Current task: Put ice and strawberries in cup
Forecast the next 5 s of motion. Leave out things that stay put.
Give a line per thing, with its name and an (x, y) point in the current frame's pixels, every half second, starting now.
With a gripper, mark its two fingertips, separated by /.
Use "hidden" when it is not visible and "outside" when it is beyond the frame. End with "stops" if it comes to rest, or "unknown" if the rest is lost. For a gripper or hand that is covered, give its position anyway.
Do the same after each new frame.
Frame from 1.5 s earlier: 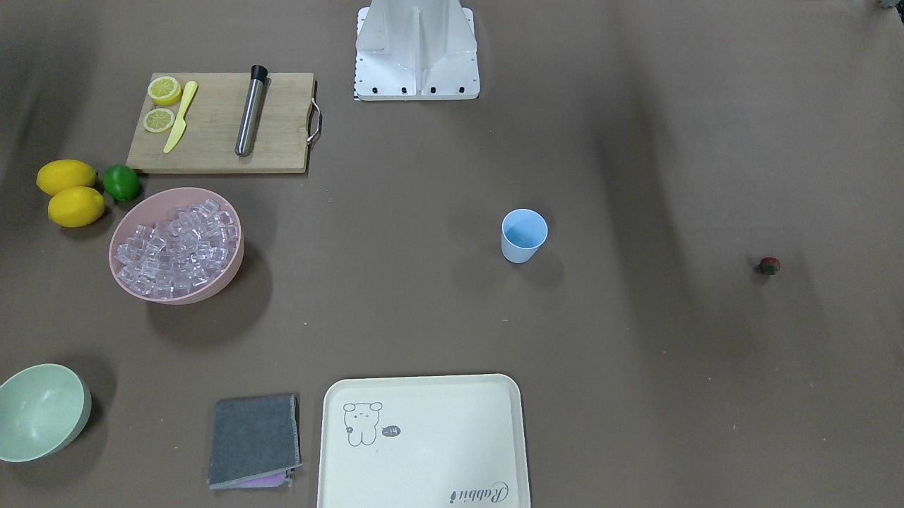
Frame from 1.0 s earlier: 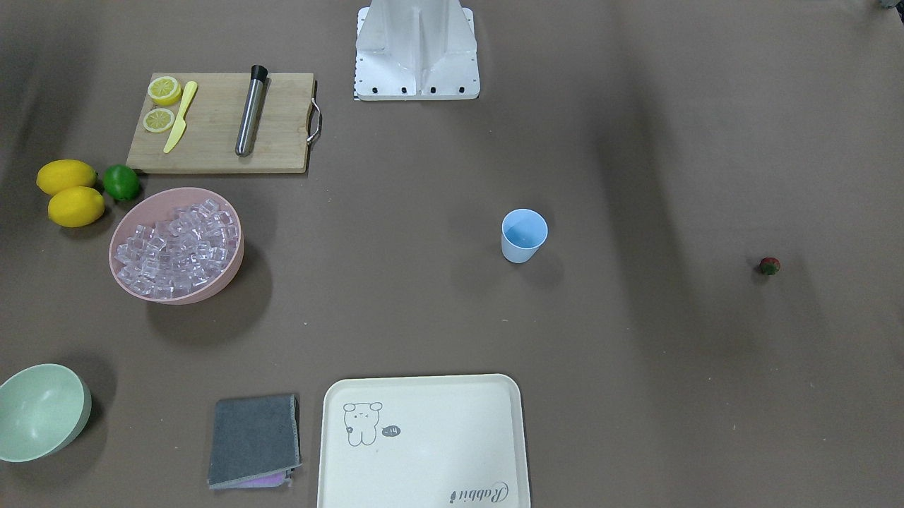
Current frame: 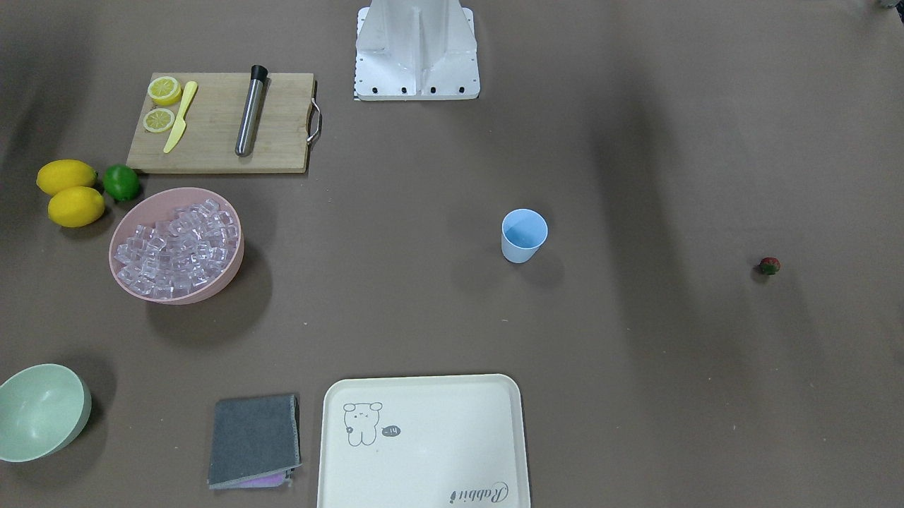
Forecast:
clear ice cube: (208, 210) (208, 210) (208, 210) (208, 210) (208, 210) (208, 210) (208, 210) (209, 210) (209, 210) (207, 212) (240, 213)
robot's right gripper: outside outside outside (72, 230)/(17, 231) (194, 234)/(140, 228) (224, 230)/(178, 218) (222, 227)/(185, 214) (227, 219)/(191, 207) (219, 212)/(205, 208) (209, 217)/(197, 213) (251, 216)/(238, 213)

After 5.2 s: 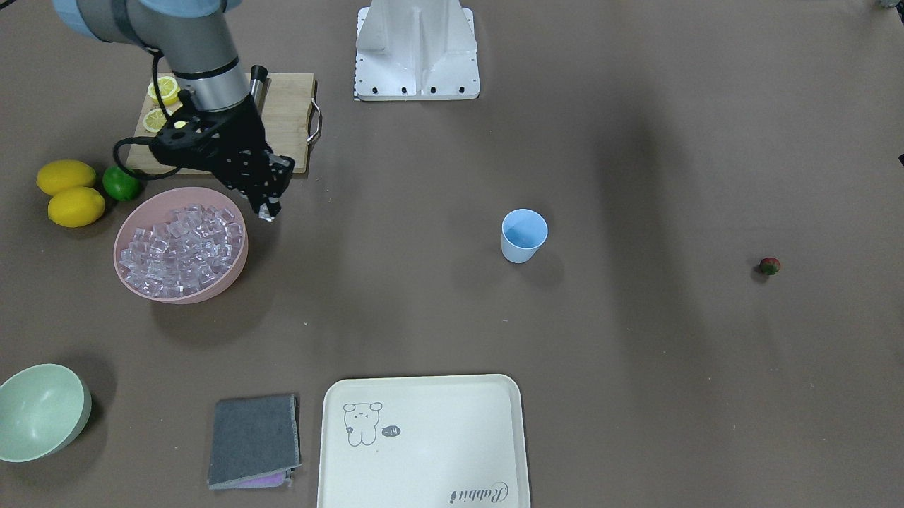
clear ice cube: (266, 213) (347, 209) (429, 205) (510, 200) hidden hidden hidden hidden hidden hidden hidden
robot's right gripper: (303, 209)/(289, 207) (412, 191)/(398, 192) (494, 190)/(480, 191) (531, 214)/(517, 213) (537, 225)/(523, 224) (553, 221)/(499, 216) (470, 229)/(415, 220) (347, 223)/(288, 222) (250, 225)/(189, 231) (200, 225)/(144, 235) (188, 230)/(145, 237)

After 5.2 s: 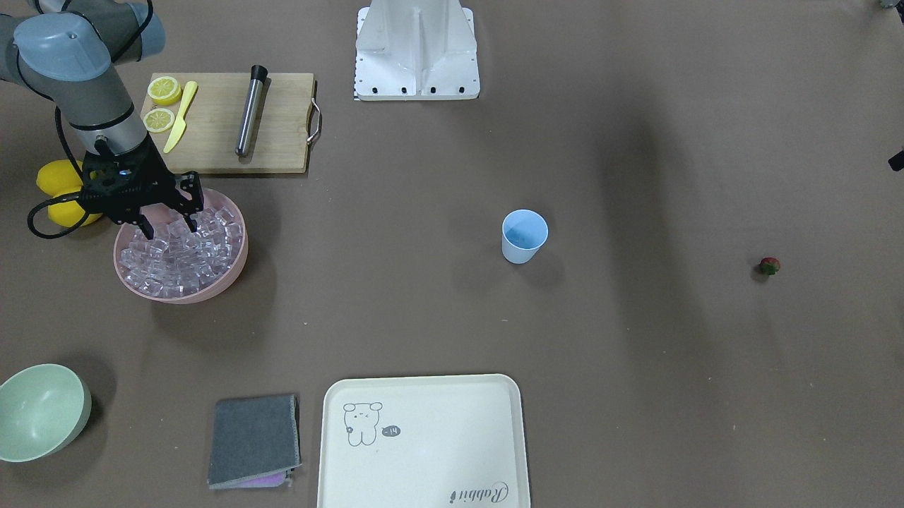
clear ice cube: (192, 216) (192, 216) (192, 216) (192, 216) (230, 216) (269, 217) (315, 218) (388, 222) (461, 226) (521, 230) (520, 236)
robot's right gripper: (193, 229)/(154, 236) (208, 218)/(171, 225) (206, 216)/(174, 221) (208, 217)/(181, 222) (205, 216)/(192, 218) (225, 208)/(211, 211) (325, 213)/(312, 215) (464, 208)/(451, 211) (530, 216)/(517, 218) (539, 212)/(516, 215) (512, 195)/(459, 202)

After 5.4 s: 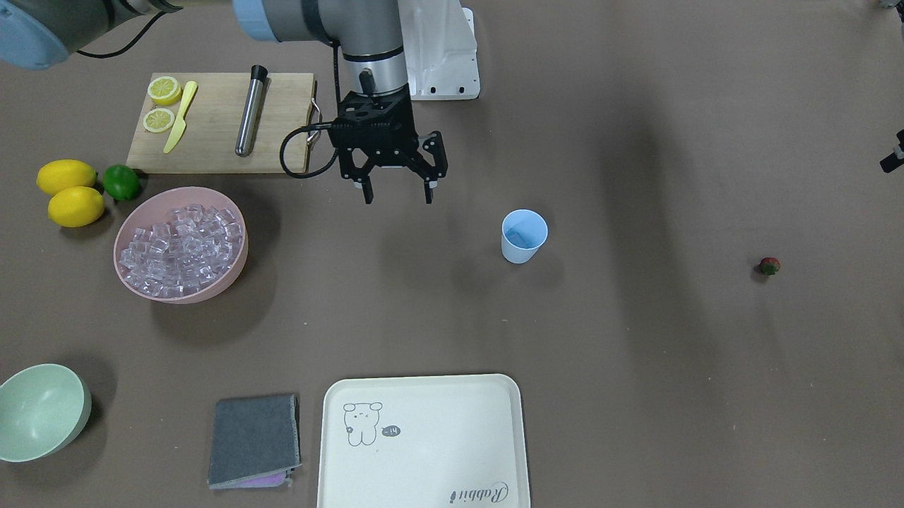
robot's right gripper: (429, 202)/(374, 203) (326, 214)/(267, 218) (247, 224)/(189, 235) (191, 229)/(154, 241) (177, 230)/(146, 241) (193, 225)/(168, 232) (195, 223)/(172, 231) (198, 221)/(169, 231) (198, 222)/(170, 232) (201, 221)/(175, 230) (200, 222)/(181, 228)

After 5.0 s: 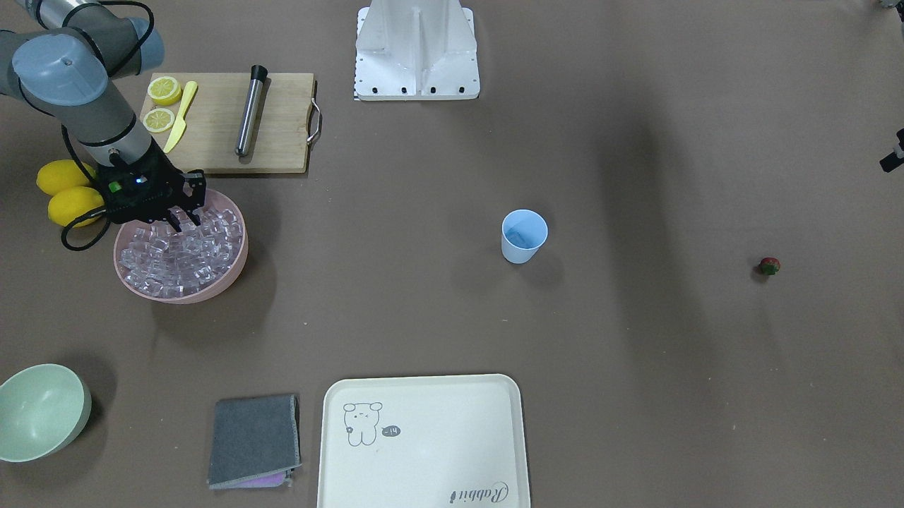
clear ice cube: (186, 223) (208, 218) (230, 214) (294, 211) (399, 211) (504, 210) (528, 222) (527, 237) stops
robot's left gripper: outside outside outside/(903, 164) outside/(903, 163) outside/(903, 163) outside/(903, 163) outside/(903, 163) outside outside/(883, 177) outside/(870, 200) (892, 234)/(835, 225)
robot's right gripper: (200, 222)/(180, 228) (200, 217)/(185, 223) (235, 209)/(220, 214) (355, 194)/(340, 197) (472, 200)/(455, 201) (533, 213)/(517, 211) (540, 212)/(510, 210) (493, 218)/(439, 211) (348, 230)/(291, 229) (186, 245)/(120, 256) outside

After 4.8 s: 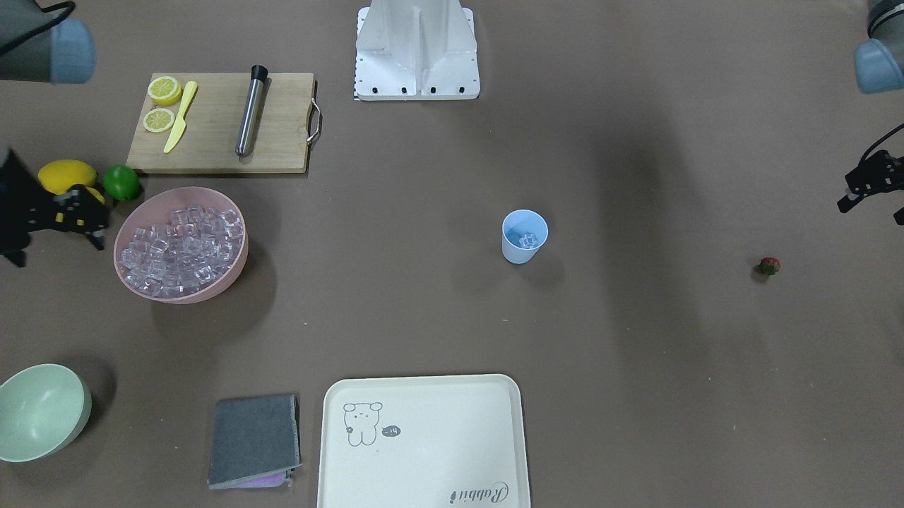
red strawberry: (768, 265) (768, 265) (768, 265) (768, 265) (768, 265) (766, 265) (763, 263) (755, 261) (707, 251) (609, 238) (545, 230)
robot's left gripper: outside/(852, 216) (876, 244)/(819, 236) (866, 249)/(810, 240) (823, 269)/(772, 260) (807, 274)/(757, 264) (806, 274)/(762, 265) (797, 274)/(769, 268) (778, 269)/(760, 265) (725, 260)/(710, 255) (595, 244)/(582, 239) (542, 234)/(529, 228)
robot's right gripper: (57, 240)/outside outside outside stops

